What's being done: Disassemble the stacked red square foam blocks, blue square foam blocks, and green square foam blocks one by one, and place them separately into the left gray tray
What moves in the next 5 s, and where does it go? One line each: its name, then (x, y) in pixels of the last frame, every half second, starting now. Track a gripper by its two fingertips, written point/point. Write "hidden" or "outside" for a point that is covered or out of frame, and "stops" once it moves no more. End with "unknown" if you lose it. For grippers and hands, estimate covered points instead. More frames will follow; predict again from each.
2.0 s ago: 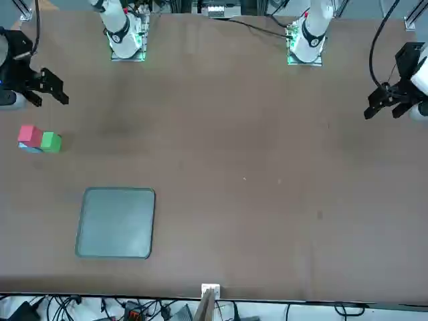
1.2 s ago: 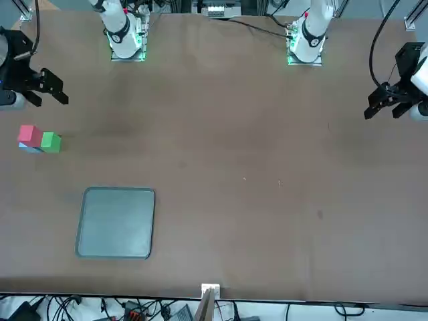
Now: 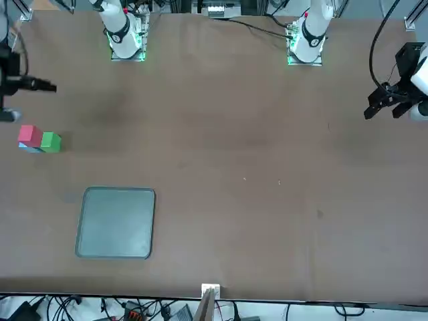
red foam block: (30, 136) (30, 136) (30, 136) (30, 136) (30, 136) (30, 136) (30, 137) (29, 137) (31, 142) (41, 155) (52, 169)
left gripper: (56, 89)/(50, 86) (37, 110)/(32, 107) (24, 127)/(20, 125) (31, 136)/(27, 130) (33, 135)/(29, 131) (37, 136)/(33, 132) (41, 137)/(37, 133) (43, 136)/(39, 134) (43, 140)/(39, 138) (53, 153)/(50, 150) (64, 167)/(61, 163)

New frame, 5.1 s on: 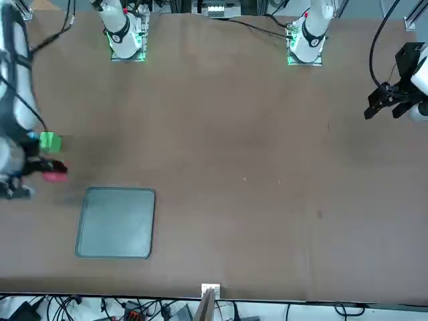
red foam block: (55, 172) (75, 205) (85, 225) (88, 232) stops
left gripper: (67, 170)/(64, 167) (87, 203)/(84, 199) (97, 223)/(95, 218) (100, 231)/(98, 225) (98, 233)/(98, 227) (83, 221)/(80, 214) (60, 188)/(49, 177) (43, 160)/(31, 141) (41, 150)/(36, 128) (45, 148)/(44, 126) (46, 148)/(47, 127)

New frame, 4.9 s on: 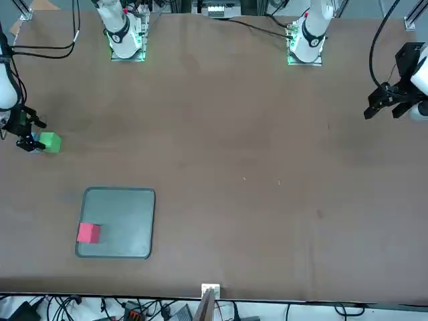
green foam block: (51, 142) (51, 142) (51, 142) (66, 155) (81, 167) (96, 179) (101, 200) (109, 205) (109, 209) stops
left gripper: (45, 147)/(46, 126) (48, 150)/(49, 130) (53, 151)/(53, 132) (70, 161)/(67, 145) (87, 170)/(80, 158) (104, 180)/(94, 172) (111, 199)/(107, 194) (118, 203)/(115, 198) (118, 207)/(116, 202) (117, 207)/(115, 201) (114, 207)/(112, 200)

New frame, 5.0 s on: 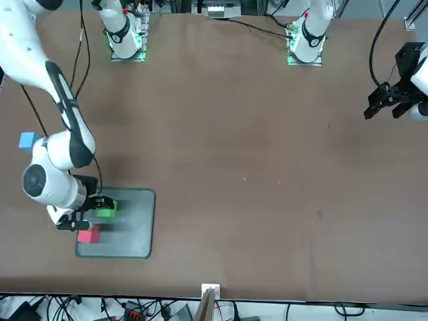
left gripper: (114, 207)/(112, 200) (91, 191)/(89, 185) (49, 160)/(41, 159) (27, 156)/(15, 138) (24, 158)/(21, 134) (26, 151)/(27, 130) (28, 150)/(29, 128) (30, 150)/(31, 129) (30, 151)/(33, 130) (32, 152)/(34, 132) (33, 152)/(32, 133)

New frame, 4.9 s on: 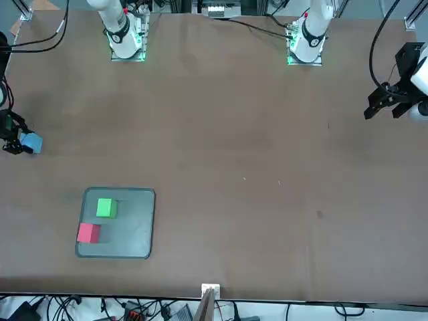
blue foam block: (31, 142) (29, 146) (68, 165) (104, 183) (125, 199) (132, 208) (135, 209) stops
left gripper: (33, 151)/(34, 132) (35, 153)/(26, 136) (77, 165)/(68, 156) (113, 179)/(107, 173) (135, 194)/(131, 190) (141, 204)/(139, 198) (144, 206)/(142, 200) (138, 202)/(136, 194) (115, 176)/(113, 167) (93, 151)/(90, 141) (82, 138)/(79, 128)

